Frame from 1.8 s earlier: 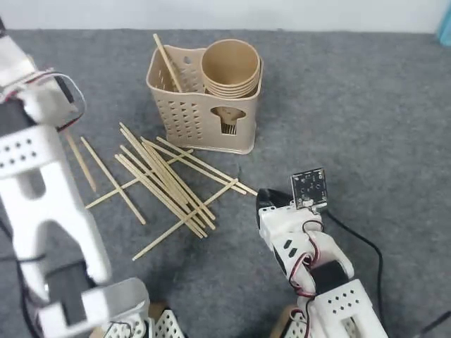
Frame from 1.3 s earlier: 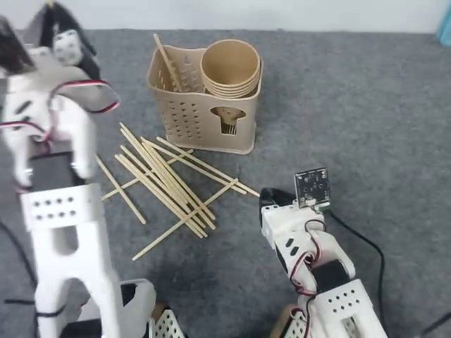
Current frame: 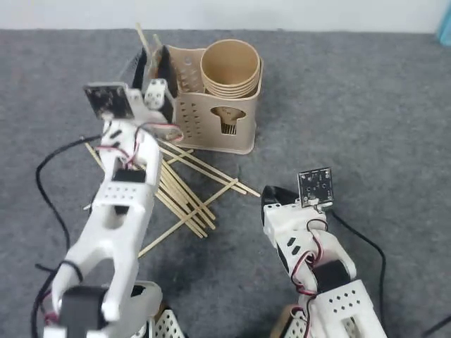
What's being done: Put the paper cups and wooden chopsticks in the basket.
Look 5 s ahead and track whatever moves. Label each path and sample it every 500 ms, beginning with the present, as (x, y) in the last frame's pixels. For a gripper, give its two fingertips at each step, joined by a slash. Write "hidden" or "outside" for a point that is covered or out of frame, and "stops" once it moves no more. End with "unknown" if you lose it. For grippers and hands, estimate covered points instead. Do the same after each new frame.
wooden chopstick: (161, 75) (172, 80) stops
wooden chopstick: (113, 180) (113, 180) (113, 180) (113, 180) (113, 180) (87, 192) (61, 204) hidden hidden hidden hidden
wooden chopstick: (178, 186) (178, 186) (178, 186) (178, 186) (178, 186) (178, 186) (178, 186) (178, 186) (179, 186) (187, 191) (219, 211)
wooden chopstick: (178, 178) (178, 178) (178, 178) (178, 178) (178, 178) (178, 178) (178, 178) (177, 176) (178, 173) (181, 169) (181, 169)
left gripper: (143, 48)/(165, 46) (90, 38)/(121, 28) (34, 113)/(60, 98) (56, 128)/(73, 119) (79, 143)/(87, 140) (54, 151)/(62, 148) (30, 159)/(37, 155) outside outside outside outside
right gripper: (264, 190)/(268, 186) (264, 190)/(268, 186) (261, 192)/(266, 188) (261, 192)/(266, 188) (261, 192)/(266, 188) (248, 209)/(254, 202) (235, 227)/(242, 215) (201, 210)/(211, 200) (183, 200)/(192, 191) (194, 202)/(199, 198) (229, 225)/(233, 221)

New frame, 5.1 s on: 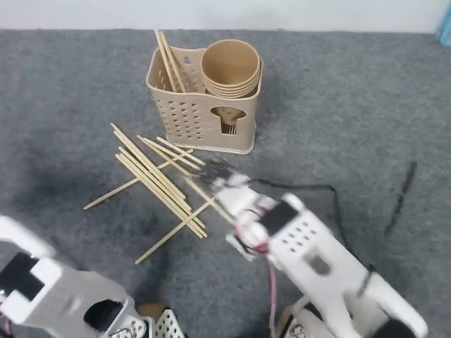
wooden chopstick: hidden hidden hidden hidden hidden (6, 232) hidden (24, 171) (17, 168) (14, 166) hidden
wooden chopstick: (225, 215) (311, 199) (316, 208) (315, 208) (313, 208) (309, 208) (269, 157) (217, 57) (186, 46) (186, 75) (190, 85)
left gripper: outside outside outside outside outside outside (0, 144)/(0, 140) (0, 134)/(0, 128) (0, 139)/(0, 134) (0, 141)/(0, 136) (0, 108)/(0, 104)
right gripper: (235, 230)/(240, 225) (314, 220)/(321, 218) (310, 206)/(328, 201) (288, 168)/(303, 163) (288, 166)/(295, 163) (284, 161)/(291, 157) (263, 117)/(274, 114) (232, 22)/(241, 21) (188, 3)/(196, 1) (178, 49)/(186, 45) (220, 45)/(231, 40)

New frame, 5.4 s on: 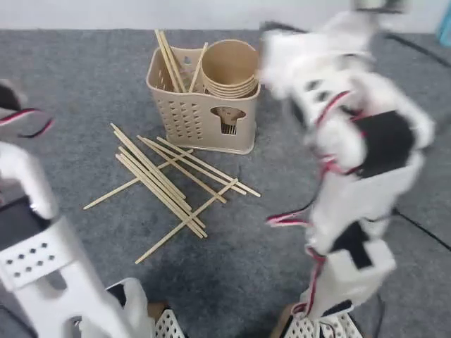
wooden chopstick: hidden hidden (149, 52) (174, 76) (179, 82) stops
left gripper: (0, 76)/(0, 72) (57, 34)/(61, 32) (113, 0)/(120, 0) (131, 23)/(145, 22) (80, 31)/(115, 24) (69, 120)/(99, 111) (77, 173)/(106, 168) (86, 183)/(113, 183) (93, 177)/(117, 181) (106, 175)/(124, 180) (118, 179)/(130, 184)
right gripper: (262, 30)/(276, 24) (304, 113)/(321, 112) (335, 186)/(352, 187) (309, 201)/(322, 201) (301, 191)/(308, 188) (299, 193)/(305, 191) stops

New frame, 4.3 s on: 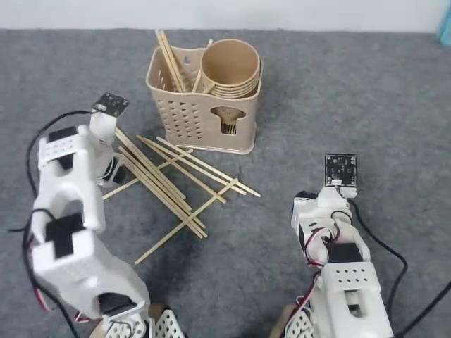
wooden chopstick: (139, 179) (140, 180) (142, 182) (138, 185) (112, 196) (87, 207) (43, 211) (31, 226) (34, 230) (38, 231) (39, 234)
left gripper: (101, 173)/(121, 179) (113, 177)/(128, 183) (125, 182)/(134, 187) (130, 187)/(135, 192) (106, 197)/(111, 201) (82, 207)/(88, 210) (40, 207)/(46, 211) (29, 220)/(36, 222) (27, 207)/(40, 207) (27, 191)/(44, 190) (33, 190)/(47, 189)

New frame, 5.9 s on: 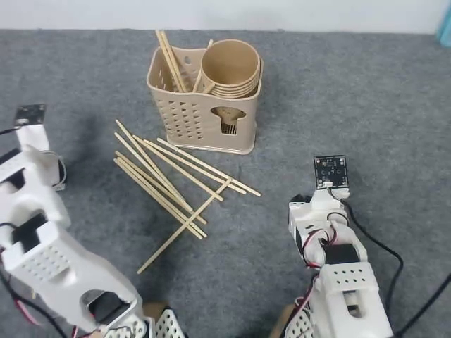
wooden chopstick: (42, 239) (35, 238) (28, 238) (24, 239) (25, 241) (25, 242) stops
wooden chopstick: (178, 168) (178, 168) (178, 168) (178, 168) (178, 168) (195, 173) (262, 188) (333, 217) hidden hidden (347, 203)
left gripper: (44, 187)/(52, 187) (29, 185)/(36, 184) (13, 183)/(21, 181) (5, 183)/(12, 181) (5, 188)/(12, 186) (6, 189)/(13, 187) stops
right gripper: (295, 197)/(304, 196) (273, 192)/(285, 189) (251, 187)/(266, 183) (229, 188)/(245, 181) (205, 198)/(220, 186) (216, 198)/(221, 193) (280, 213)/(286, 209) (345, 244)/(353, 241) (336, 207)/(348, 205) (327, 171)/(344, 169) (331, 168)/(343, 166)

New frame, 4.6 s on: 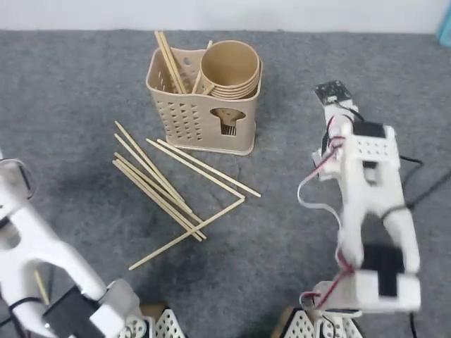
wooden chopstick: (26, 246) (26, 246) (19, 236) (42, 190) (87, 126) (132, 62) (148, 59) (158, 72) (165, 82) stops
wooden chopstick: hidden (347, 204) (354, 207) (358, 217) (359, 230) (359, 244) (342, 227) (321, 203) (290, 158) (212, 60) (161, 28)
left gripper: (6, 192)/(13, 189) (5, 192)/(12, 190) (2, 184)/(5, 182) (24, 141)/(26, 138) (64, 77)/(69, 75) (105, 13)/(113, 13) (78, 42)/(89, 40) (35, 95)/(48, 90) (8, 158)/(26, 149) (39, 218)/(61, 208) (46, 218)/(68, 208)
right gripper: (325, 163)/(343, 161) (332, 169)/(343, 166) (344, 160)/(351, 158) (351, 163)/(358, 161) (353, 178)/(360, 177) (355, 193)/(362, 193) (344, 176)/(352, 175) (330, 151)/(338, 149) (306, 110)/(316, 108) (226, 27)/(237, 28) (162, 0)/(171, 0)

